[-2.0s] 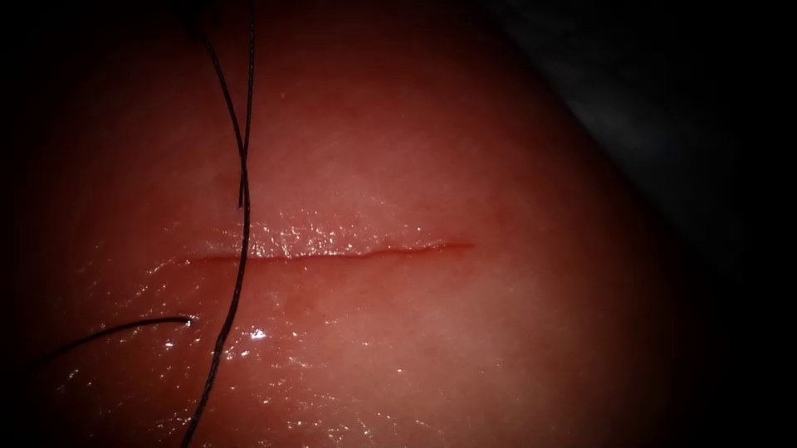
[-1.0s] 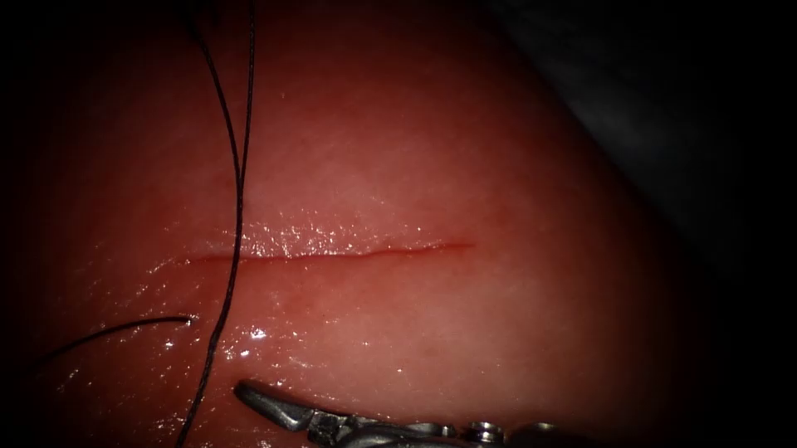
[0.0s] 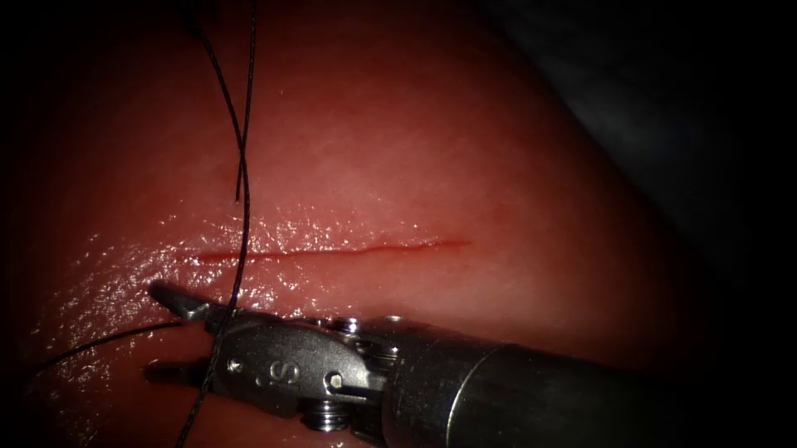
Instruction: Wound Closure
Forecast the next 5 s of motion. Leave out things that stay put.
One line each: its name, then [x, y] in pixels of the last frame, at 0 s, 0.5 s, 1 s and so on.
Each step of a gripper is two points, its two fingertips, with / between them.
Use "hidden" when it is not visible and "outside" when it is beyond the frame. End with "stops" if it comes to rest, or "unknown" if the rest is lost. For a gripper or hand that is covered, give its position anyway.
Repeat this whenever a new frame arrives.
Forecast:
black suture thread: [222, 221] [214, 225] [190, 231] [177, 234] [191, 224] [239, 195] [241, 194] [242, 193] [242, 193] [240, 197] [239, 203]
right gripper: [151, 287]/[144, 371] [139, 342]/[136, 374] outside outside outside outside outside [153, 326]/[154, 421] [143, 302]/[144, 392] [139, 338]/[138, 381] [144, 409]/[143, 423]

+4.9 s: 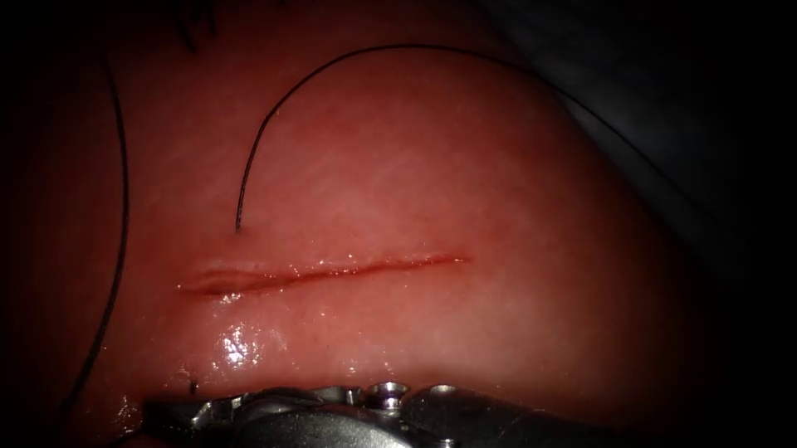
right gripper: [144, 409]/[143, 423] outside outside outside outside [126, 376]/[135, 446] [124, 322]/[134, 404] [138, 363]/[142, 402] outside outside outside

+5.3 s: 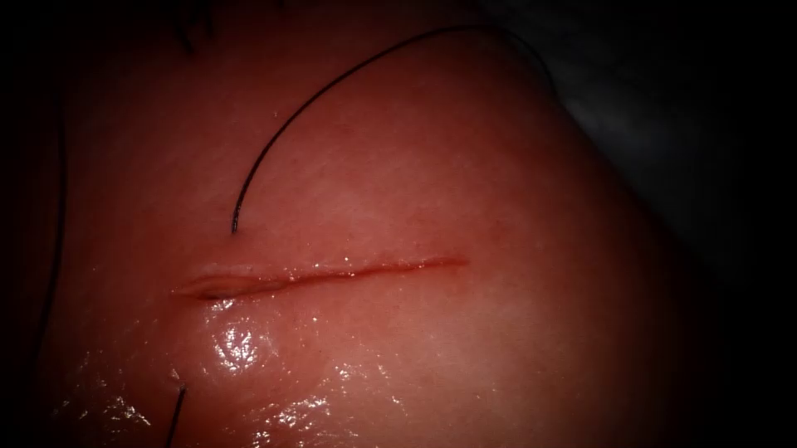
black suture thread: [230, 202] [206, 216] [181, 230] [179, 231] [177, 233] [183, 230] [178, 228] [183, 224] [166, 234] stops
right gripper: outside outside [128, 375]/[137, 446] [134, 354]/[140, 410] [142, 362]/[143, 377] outside outside outside outside [121, 419]/[131, 446] [128, 365]/[138, 416]

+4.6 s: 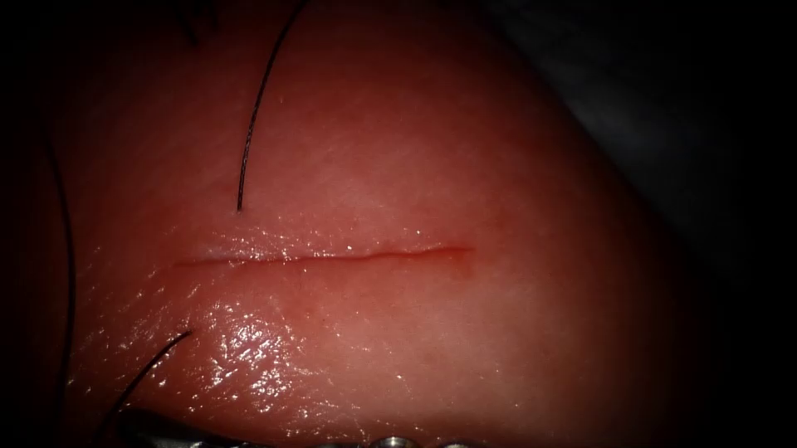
black suture thread: [162, 236] [160, 236] [158, 237] [151, 240] [144, 247] [148, 252] [145, 260] [144, 264] [144, 264] [144, 264] [138, 268]
right gripper: [121, 419]/[131, 446] [130, 351]/[140, 408] [136, 316]/[144, 383] [132, 397]/[133, 411] outside outside outside outside [130, 327]/[143, 417] [128, 343]/[135, 389] [123, 381]/[125, 396]

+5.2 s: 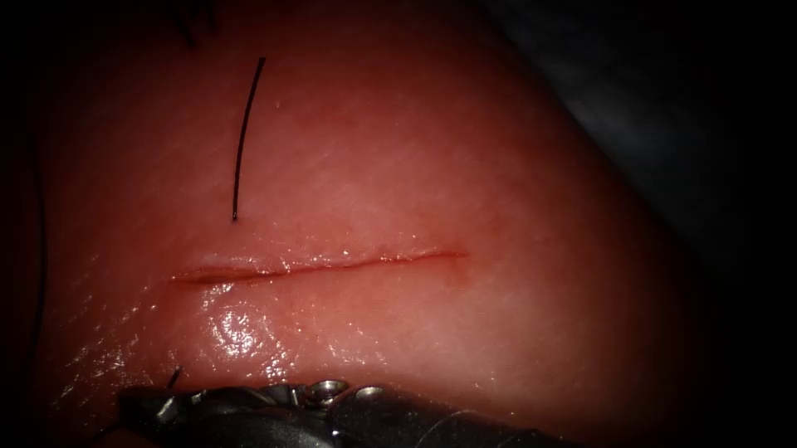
black suture thread: [135, 270] [126, 284] [123, 291] [122, 290] stops
right gripper: [120, 399]/[122, 413] outside outside outside outside outside outside [249, 377]/[227, 446] [270, 299]/[237, 381] [291, 221]/[247, 314] [299, 188]/[233, 259]

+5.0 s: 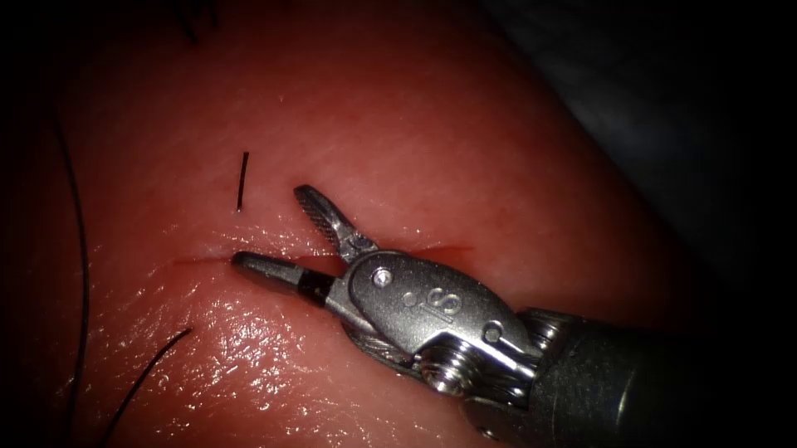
black suture thread: [127, 286] [127, 286] [132, 284] [135, 284] [135, 284] [135, 284] [144, 277] [159, 266] [171, 257] [182, 247] [193, 238]
right gripper: [299, 188]/[233, 259] [291, 159]/[218, 210] [292, 149]/[222, 188] [279, 144]/[211, 178] [260, 151]/[205, 178] [236, 163]/[211, 177] [224, 158]/[213, 166] [221, 143]/[210, 151] [227, 117]/[216, 126] [236, 89]/[225, 98] [245, 60]/[234, 70]

